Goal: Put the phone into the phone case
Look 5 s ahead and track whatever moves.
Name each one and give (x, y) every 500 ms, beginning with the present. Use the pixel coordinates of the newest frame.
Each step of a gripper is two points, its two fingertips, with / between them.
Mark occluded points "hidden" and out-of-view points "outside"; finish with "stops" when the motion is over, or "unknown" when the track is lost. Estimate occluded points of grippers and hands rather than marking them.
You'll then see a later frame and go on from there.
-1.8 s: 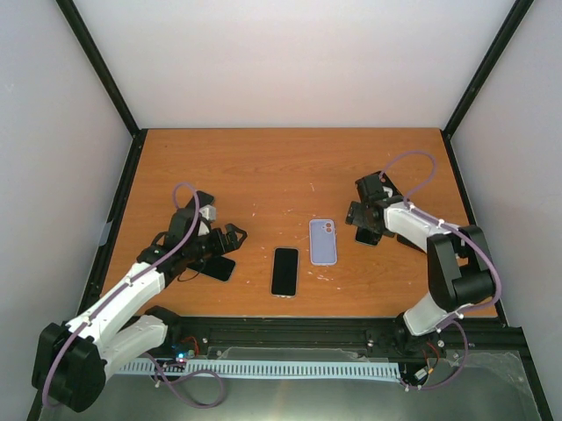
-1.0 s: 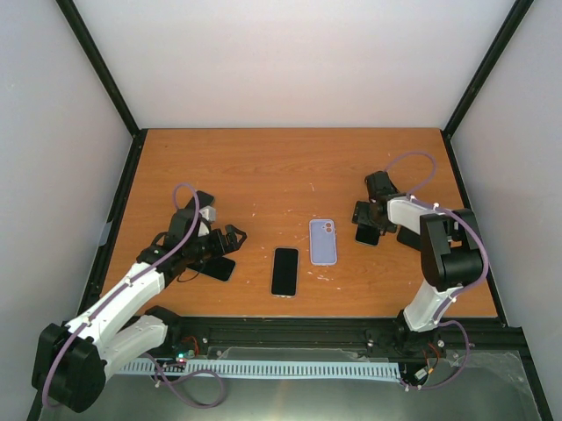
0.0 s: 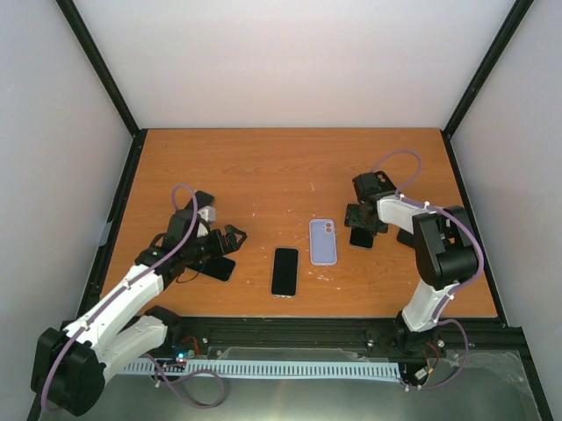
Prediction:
black phone: (364, 226) (357, 231) (337, 229) (326, 230) (323, 237) (321, 243) stops
lavender phone case: (322, 242) (322, 242) (322, 242) (323, 242) (323, 245) (321, 251) stops
robot's left gripper: (221, 244)/(245, 235) (221, 246)/(245, 236) (223, 248)/(245, 238) (222, 250)/(245, 240) (223, 250)/(245, 240) (224, 251)/(246, 241) (227, 253)/(249, 242) (241, 240)/(256, 235) (287, 255)/(287, 255) (312, 276)/(312, 276) (314, 288)/(314, 288)
robot's right gripper: (351, 222)/(375, 226) (346, 227)/(368, 229) (326, 220)/(348, 221) (311, 225)/(333, 225) (311, 230)/(333, 230) (309, 236)/(332, 236) (306, 243)/(334, 244) (324, 232)/(344, 233) (332, 210)/(333, 210) (324, 218)/(324, 218) (320, 219)/(320, 219)

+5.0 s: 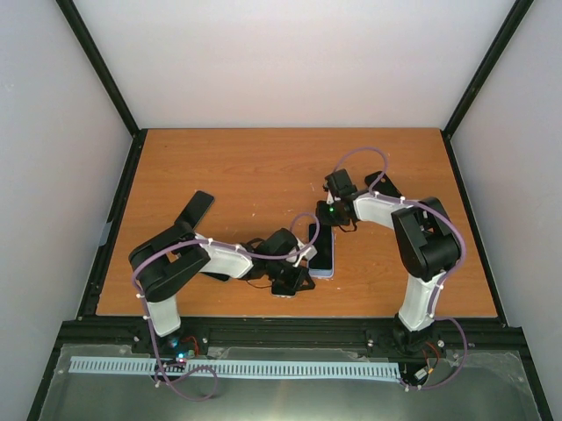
black phone: (321, 246) (321, 251) (320, 250) (319, 249) (318, 249) (316, 247) (312, 243) (311, 243) (312, 241) (304, 231) (296, 230)
lavender phone case: (321, 254) (321, 255) (320, 254) (319, 252) (318, 251) (316, 249) (313, 245) (312, 245) (313, 242) (305, 233) (297, 232)
robot's left gripper: (314, 287)/(314, 287) (316, 281)/(316, 281) (317, 280)/(318, 280) (306, 260)/(314, 262) (298, 246)/(307, 247) (305, 249)/(309, 249) (302, 248)/(308, 248) (301, 248)/(307, 248) (286, 244)/(301, 243) (270, 217)/(282, 215) (277, 220)/(278, 219)
robot's right gripper: (320, 219)/(320, 219) (323, 224)/(323, 224) (327, 226)/(329, 227) (334, 233)/(346, 236) (323, 242)/(336, 249) (318, 237)/(329, 246) (314, 229)/(323, 237) (312, 242)/(316, 246) (317, 243)/(318, 244) (310, 233)/(311, 234) (297, 238)/(297, 238)

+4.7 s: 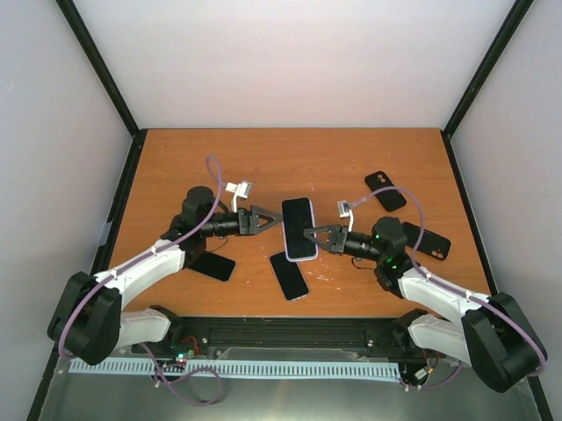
black phone: (299, 228) (293, 232) (288, 236) (289, 242) (289, 247) (288, 252) (288, 257) (291, 258) (300, 255) (312, 252) (320, 252)
lavender phone case: (299, 230) (294, 235) (290, 239) (289, 243) (289, 247) (288, 252) (288, 257) (291, 258) (301, 256) (313, 253) (320, 253)
robot's left gripper: (273, 220)/(281, 218) (277, 222)/(275, 221) (273, 219)/(273, 219) (274, 225)/(274, 224) (275, 233)/(275, 234) (275, 231)/(275, 232) (274, 231)/(275, 231) (274, 230)/(275, 230) (244, 226)/(266, 218) (211, 237)/(235, 221) (206, 257)/(228, 236)
robot's right gripper: (305, 232)/(305, 233) (295, 238)/(295, 239) (295, 242)/(295, 242) (296, 240)/(297, 241) (291, 225)/(291, 226) (293, 230)/(293, 230) (294, 229)/(294, 229) (295, 230)/(296, 230) (312, 225)/(314, 226) (318, 231)/(320, 231) (322, 232)/(328, 233)

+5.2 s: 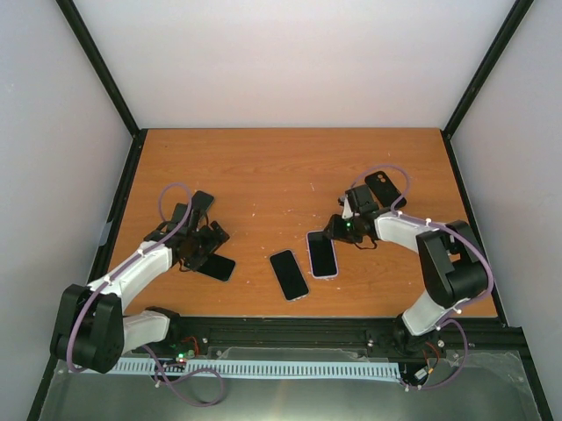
black phone case: (385, 191) (385, 191) (385, 191) (385, 191) (385, 191) (385, 191) (384, 195) (361, 206) (304, 221) (259, 243) (260, 252)
robot's left gripper: (206, 257)/(227, 236) (201, 259)/(221, 236) (197, 269)/(217, 243) (193, 271)/(213, 245) (192, 272)/(212, 246) (195, 272)/(214, 246) (195, 273)/(214, 247) (194, 270)/(213, 243) (191, 272)/(208, 244) (191, 275)/(208, 248) (192, 276)/(209, 249)
robot's right gripper: (325, 232)/(334, 234) (327, 238)/(327, 238) (327, 240)/(330, 240) (347, 202)/(358, 203) (368, 185)/(381, 186) (369, 193)/(381, 193) (373, 194)/(374, 194) (359, 200)/(360, 200) (290, 219)/(290, 219) (244, 240)/(244, 240) (250, 248)/(250, 248)

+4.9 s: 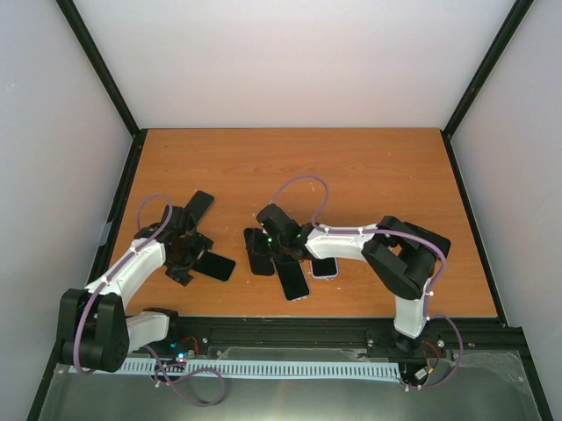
black phone with dark edges: (211, 265) (211, 265) (212, 264) (214, 264) (216, 263) (223, 257) (229, 252) (244, 251) (263, 250) (274, 248) (268, 247)
robot's left gripper: (192, 276)/(209, 249) (198, 279)/(215, 252) (197, 279)/(214, 252) (199, 277)/(212, 256) (205, 272)/(220, 251) (217, 259)/(234, 242) (220, 256)/(237, 241) (219, 248)/(241, 232) (227, 237)/(246, 227) (237, 245)/(251, 236) (244, 254)/(254, 245)
robot's right gripper: (248, 247)/(248, 247) (256, 248)/(259, 249) (246, 241)/(268, 244) (254, 241)/(276, 241) (244, 255)/(259, 252) (240, 261)/(251, 257) (241, 263)/(244, 263) (252, 270)/(253, 270) (273, 261)/(275, 261) (278, 261)/(279, 262) (270, 261)/(272, 261)

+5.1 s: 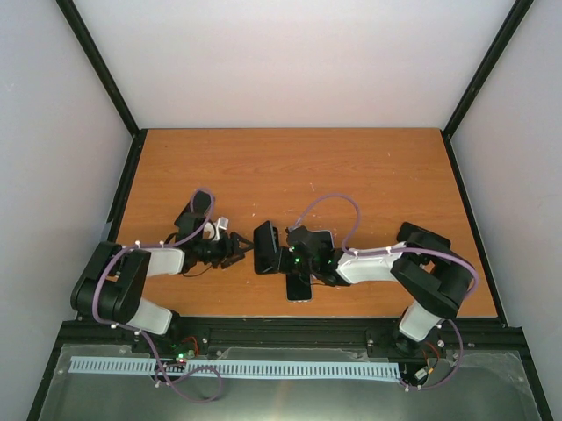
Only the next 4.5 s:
robot's left gripper: (245, 255)/(254, 246) (250, 257)/(256, 249) (251, 259)/(256, 251) (250, 261)/(256, 254) (249, 256)/(256, 249) (250, 257)/(256, 250) (251, 258)/(254, 253) stops
robot's right gripper: (269, 260)/(271, 261) (263, 260)/(264, 261) (262, 261)/(263, 261) (271, 265)/(278, 268) (276, 251)/(285, 252) (274, 253)/(280, 253) (269, 254)/(275, 254) (266, 253)/(279, 255) (261, 247)/(273, 252) (257, 240)/(267, 245)

